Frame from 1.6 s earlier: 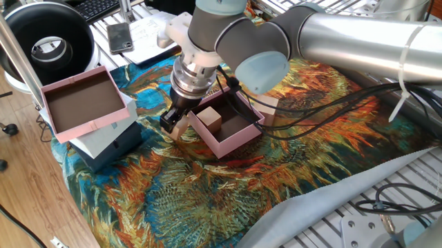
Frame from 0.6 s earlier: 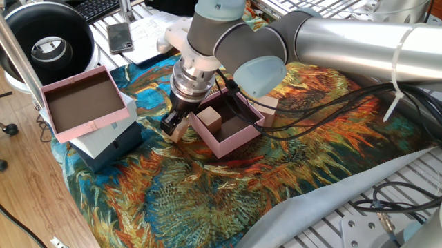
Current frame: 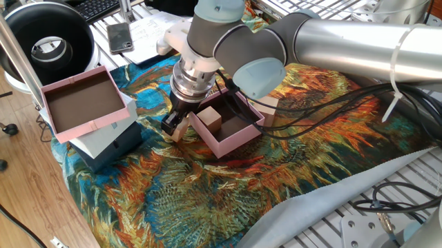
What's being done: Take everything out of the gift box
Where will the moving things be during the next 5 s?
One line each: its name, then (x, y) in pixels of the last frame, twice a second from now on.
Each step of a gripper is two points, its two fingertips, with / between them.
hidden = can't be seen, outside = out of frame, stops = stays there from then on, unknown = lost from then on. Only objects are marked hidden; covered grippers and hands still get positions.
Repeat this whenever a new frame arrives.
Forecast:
gripper: (166, 135)/(184, 116) (166, 135)/(184, 114) (169, 130)/(182, 115) (184, 116)/(196, 101) (203, 110)/(212, 94) (218, 112)/(226, 92) (216, 113)/(227, 95) (205, 116)/(221, 99) (197, 114)/(215, 100) stops

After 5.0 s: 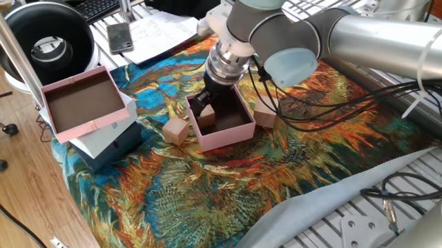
wooden cube: (204, 115) (206, 112) (207, 110) (207, 112) (207, 112) (207, 112) (207, 112) (207, 112) (208, 113) (212, 115) (218, 117)
gripper: (196, 113)/(213, 99) (204, 110)/(218, 94) (209, 112)/(220, 94) (215, 113)/(225, 94) (208, 115)/(220, 94) (207, 115)/(218, 94) (207, 117)/(217, 96) (204, 120)/(214, 101) (205, 120)/(210, 109) (210, 118)/(214, 109) (216, 118)/(222, 107)

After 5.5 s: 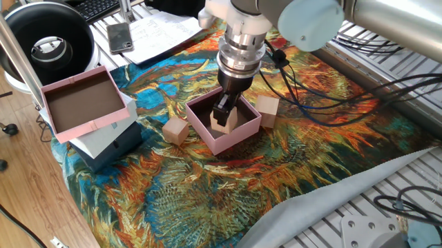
wooden cube: (224, 119) (227, 126) (232, 133) (233, 139) (227, 139) (222, 135) (221, 135) (218, 135) (217, 133) (223, 133) (225, 135)
pink gift box: (223, 118) (223, 118) (223, 118) (223, 118) (221, 114) (219, 107) (218, 104) (218, 103) (217, 100) stops
gripper: (221, 122)/(228, 112) (224, 127)/(231, 117) (230, 135)/(237, 125) (233, 145)/(239, 135) (224, 141)/(230, 132) (220, 136)/(226, 128) (219, 137)/(225, 128) (214, 140)/(222, 129) (211, 140)/(224, 122) (216, 133)/(231, 111) (220, 127)/(232, 109)

